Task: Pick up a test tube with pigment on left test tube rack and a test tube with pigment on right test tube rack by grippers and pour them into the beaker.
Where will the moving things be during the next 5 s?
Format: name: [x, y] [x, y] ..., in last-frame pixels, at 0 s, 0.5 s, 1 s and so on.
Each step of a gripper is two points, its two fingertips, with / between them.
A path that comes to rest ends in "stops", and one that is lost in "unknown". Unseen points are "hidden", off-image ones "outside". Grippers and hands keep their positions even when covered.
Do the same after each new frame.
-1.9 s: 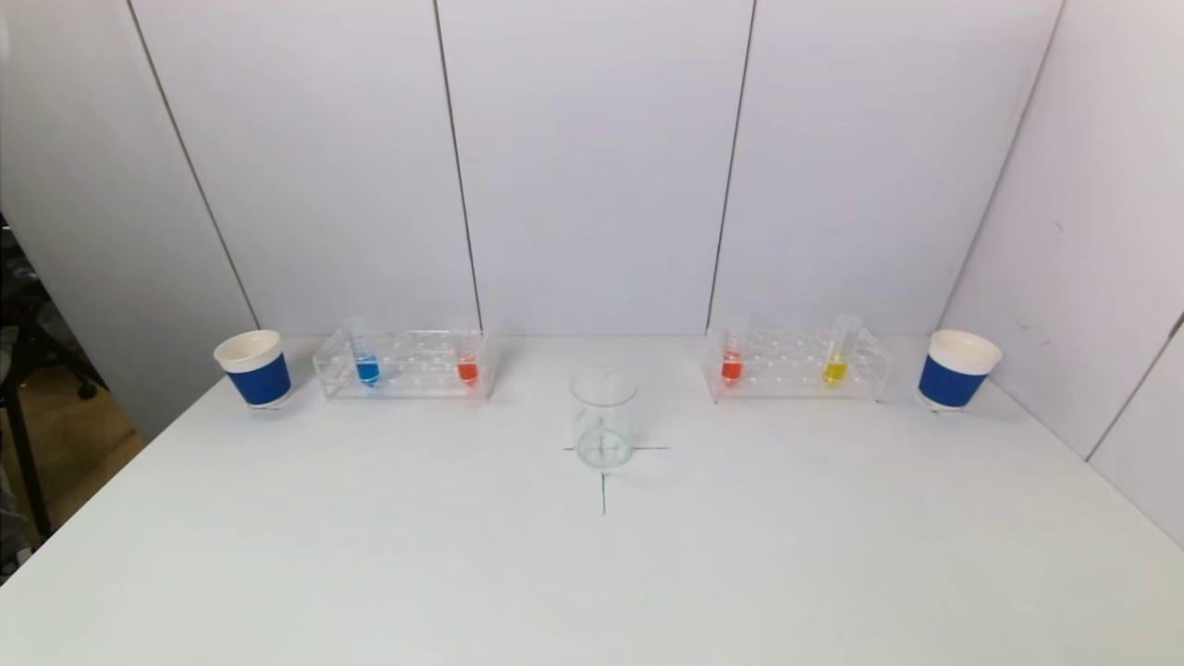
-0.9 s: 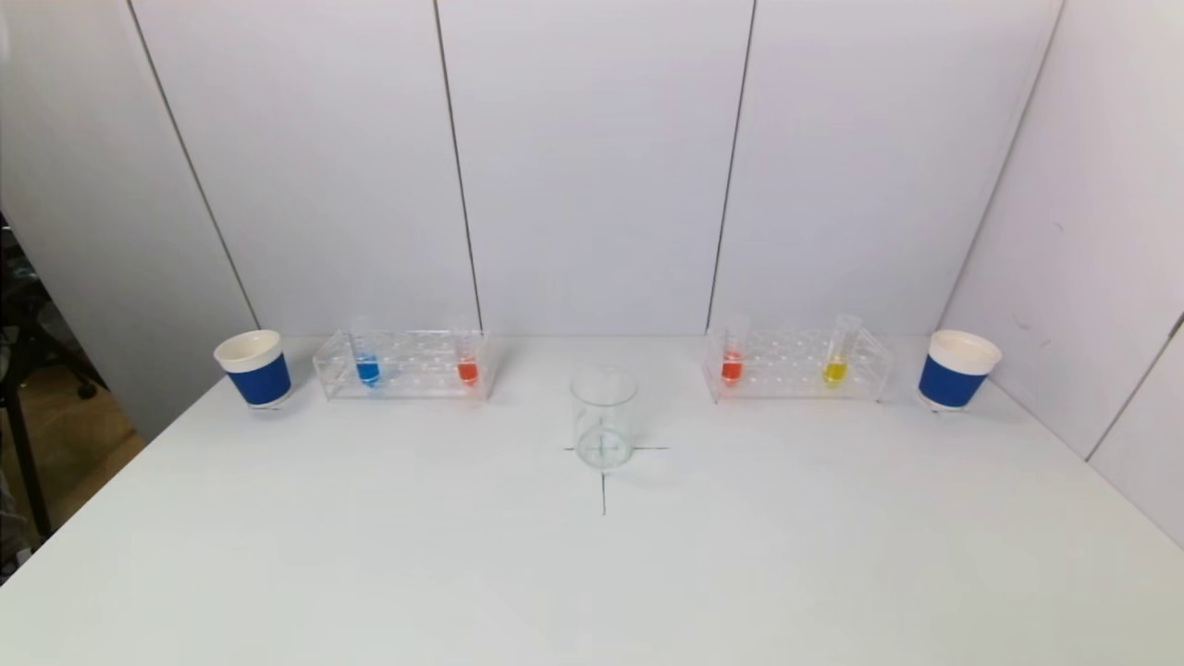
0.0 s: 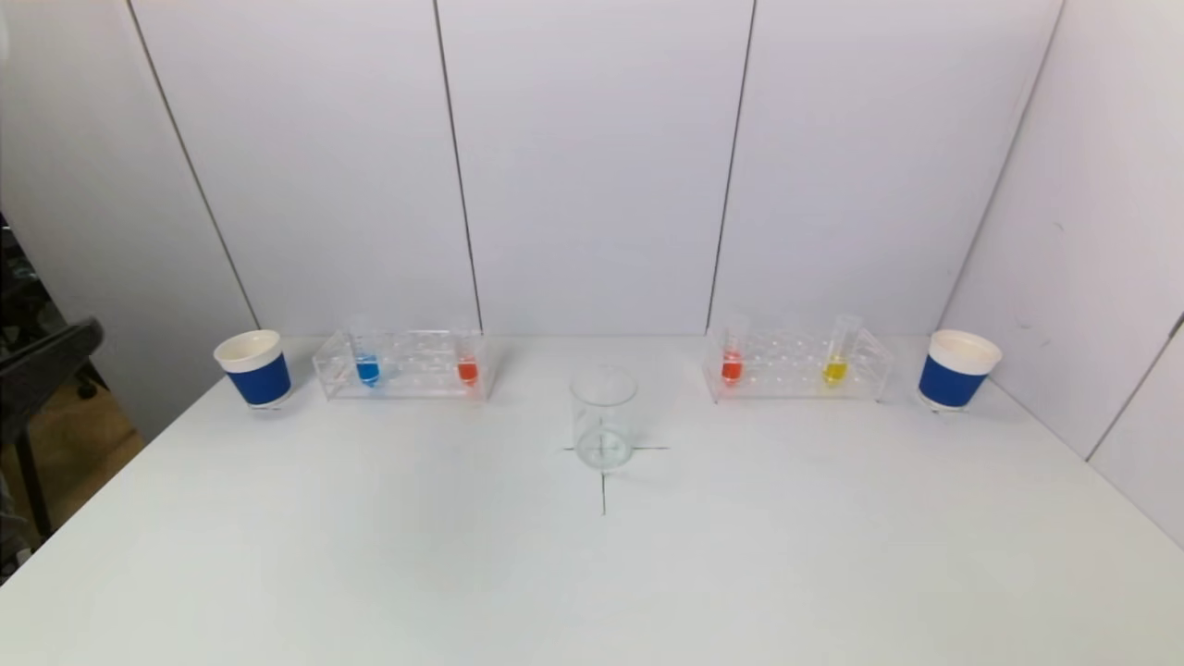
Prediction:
robot's left gripper: outside/[67, 323] [150, 296]/[261, 296] [240, 314]/[326, 313] [285, 336]/[359, 336] [299, 344]/[368, 343] [304, 341]/[372, 341] [312, 330]/[380, 330] [317, 324]/[385, 326] stops

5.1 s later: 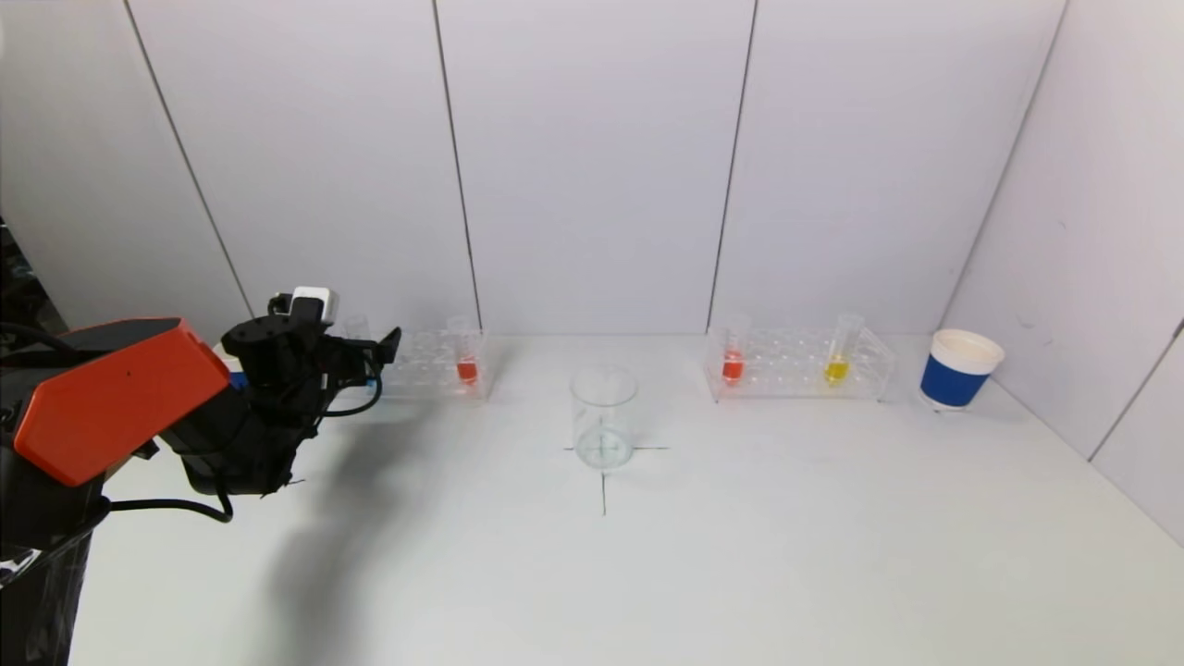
test tube with blue pigment: [364, 353] [364, 353] [364, 353] [364, 353] [364, 353] [363, 352] [363, 352] [365, 322] [369, 258] [373, 194] [457, 191]
robot's left gripper: [322, 321]/[389, 323] [328, 322]/[395, 324] [328, 321]/[395, 323] [326, 322]/[392, 324] [326, 322]/[392, 324] [346, 322]/[372, 323] [352, 322]/[367, 323] [348, 315]/[364, 315] [331, 241]/[348, 242] [346, 145]/[366, 147] [462, 145]/[479, 150]

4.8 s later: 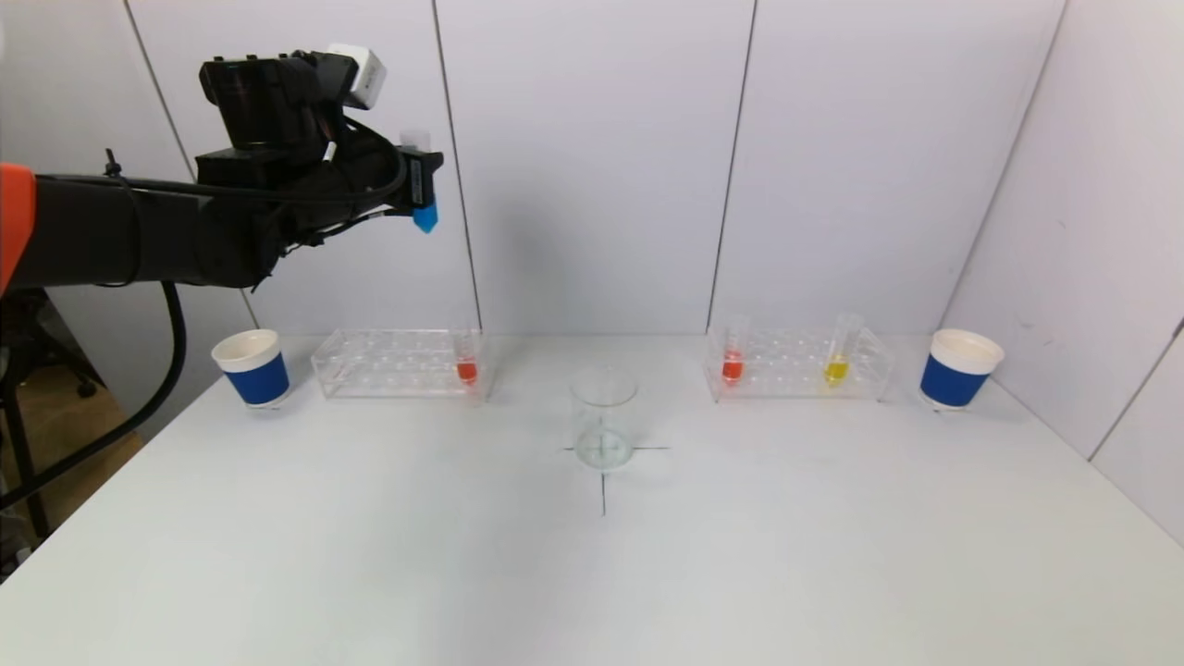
test tube with blue pigment: [420, 181] [509, 207] [541, 265] [559, 309] [566, 325] [570, 328] [573, 330] [576, 331] stops
robot's left gripper: [417, 139]/[435, 143] [517, 167]/[533, 174] [563, 233]/[573, 246] [579, 285]/[584, 302] [586, 305]/[587, 323] [595, 310]/[593, 329] [592, 310]/[587, 328] [597, 311]/[591, 329] [599, 315]/[594, 333] stops

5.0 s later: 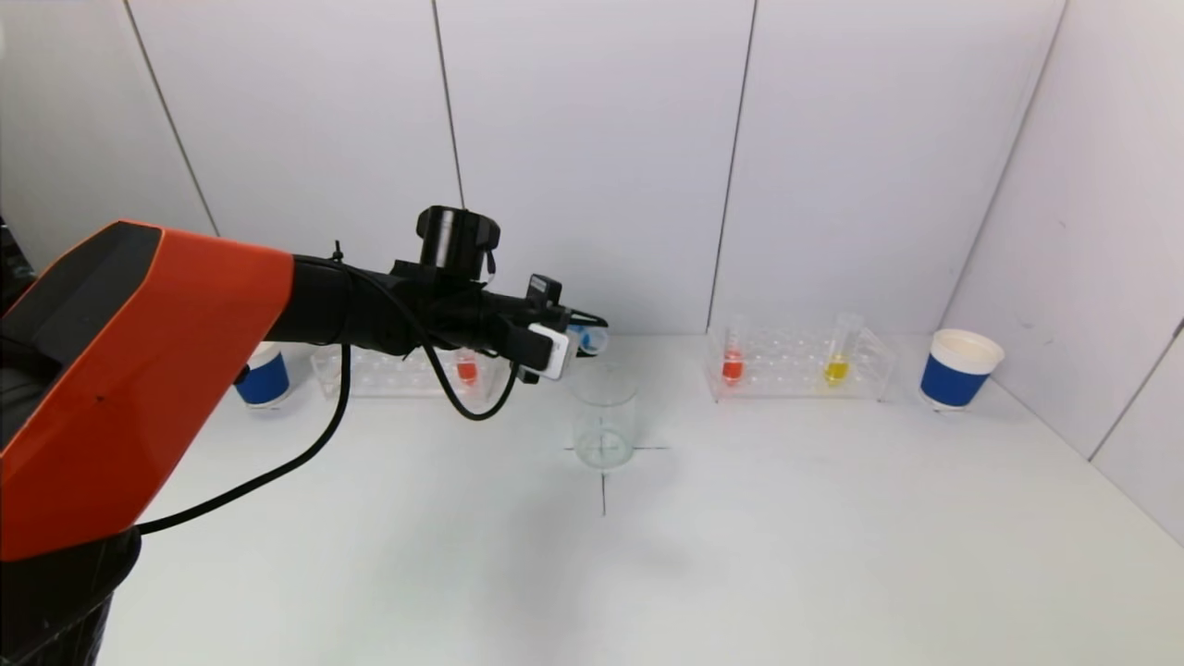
test tube with blue pigment: [583, 337] [583, 333] [586, 330] [585, 326] [586, 317] [587, 316] [590, 305] [591, 301] [592, 298] [587, 295] [561, 244]
robot's left gripper: [603, 317]/[598, 336] [604, 315]/[599, 333] [606, 311]/[601, 328] [605, 315]/[599, 331] [607, 309]/[601, 324] [609, 308]/[603, 323] [611, 296]/[604, 310] [614, 289]/[607, 303] [615, 288]/[609, 302] [612, 288]/[606, 304] [588, 216]/[590, 237]

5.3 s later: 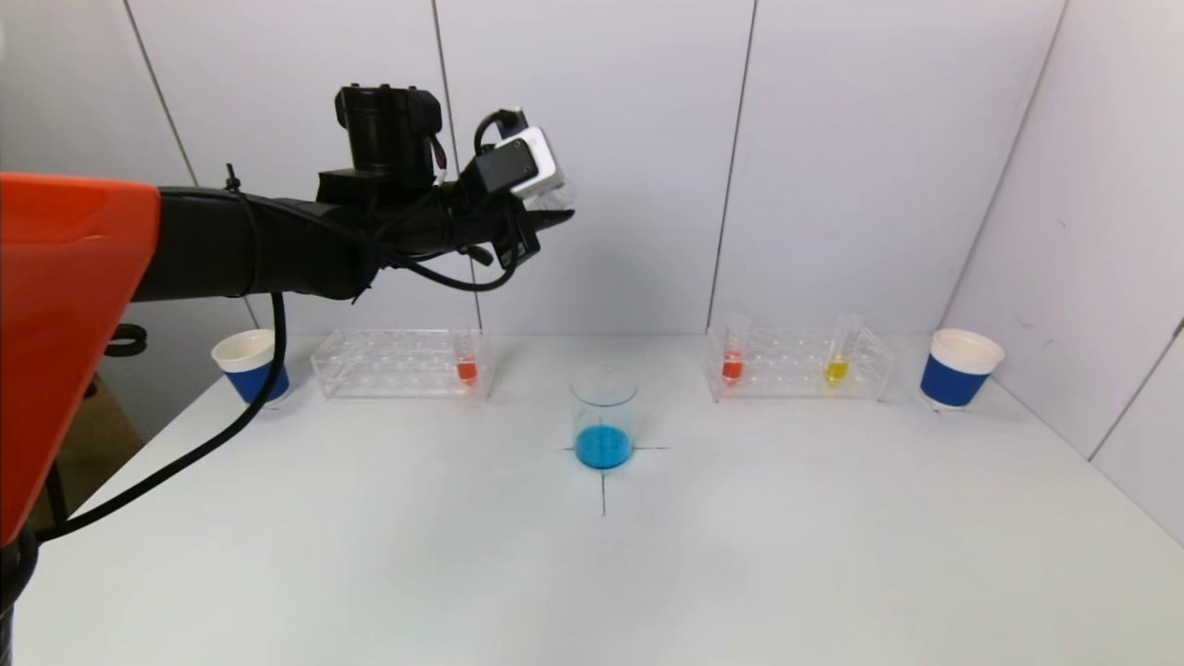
test tube with blue pigment: [542, 204] [398, 139] [311, 154] [262, 196] [213, 238] [217, 280] [239, 317] [253, 341] [255, 349] stops
robot's left gripper: [556, 171]/[565, 190] [397, 88]/[417, 98] [215, 87]/[240, 90] [155, 162]/[179, 161] [170, 205]/[192, 203] [197, 249]/[217, 247] [214, 283]/[233, 281] [226, 303]/[245, 300] [229, 308]/[247, 305] [228, 307]/[248, 305] [205, 309]/[268, 301]

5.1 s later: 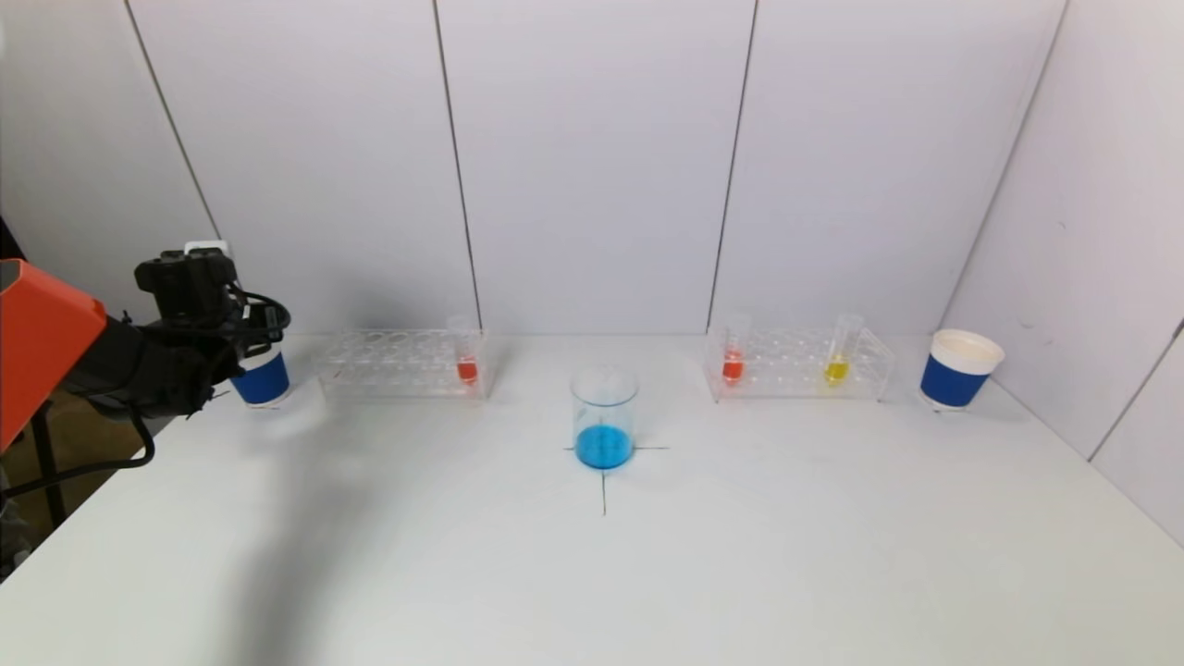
robot's left gripper: [201, 309]/[271, 300] [173, 280]/[260, 270] [106, 230]/[216, 222] [9, 271]/[153, 263] outside/[2, 436] outside outside outside outside stops

